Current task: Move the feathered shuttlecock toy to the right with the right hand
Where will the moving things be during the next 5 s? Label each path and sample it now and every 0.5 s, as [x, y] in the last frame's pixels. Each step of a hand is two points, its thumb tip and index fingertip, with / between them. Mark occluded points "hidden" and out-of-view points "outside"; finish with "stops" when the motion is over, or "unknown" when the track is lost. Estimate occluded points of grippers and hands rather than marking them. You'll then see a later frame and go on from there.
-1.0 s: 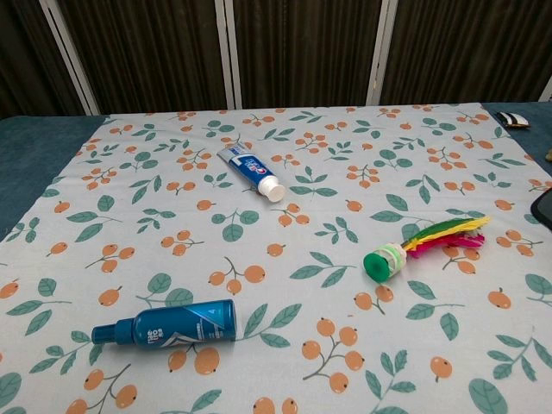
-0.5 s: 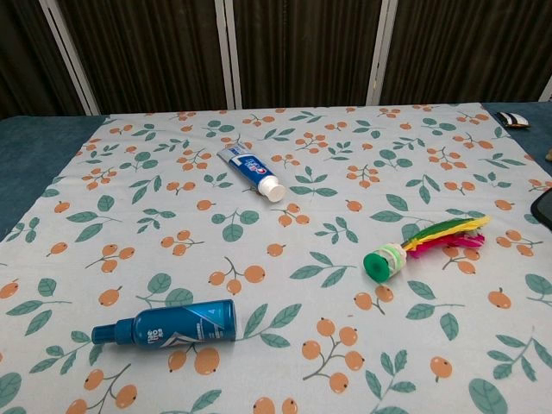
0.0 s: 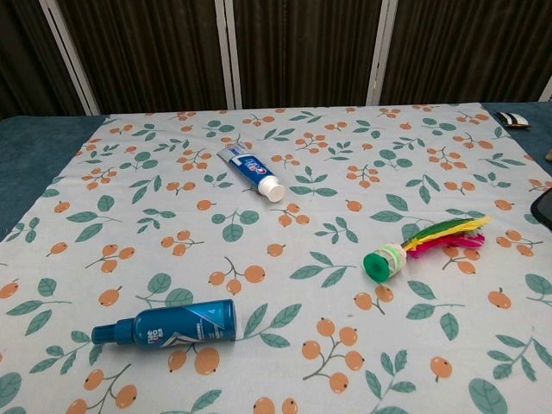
feathered shuttlecock toy: [422, 247] [422, 247] [422, 247] [422, 247] [422, 247] [422, 247] [423, 247] [421, 247] [423, 236] [458, 206] [495, 187]
right robot hand: outside outside [528, 211]/[513, 175] [499, 223]/[491, 199] [481, 231]/[477, 208] [468, 235]/[466, 215] [461, 236]/[463, 223] [461, 236]/[463, 223] [465, 225]/[461, 207] [497, 186]/[490, 165] [538, 154]/[530, 133]

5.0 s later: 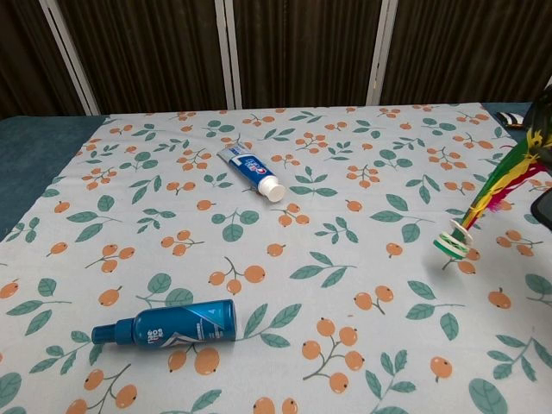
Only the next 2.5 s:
feathered shuttlecock toy: [495, 187] [518, 184] [537, 190] [533, 191] stops

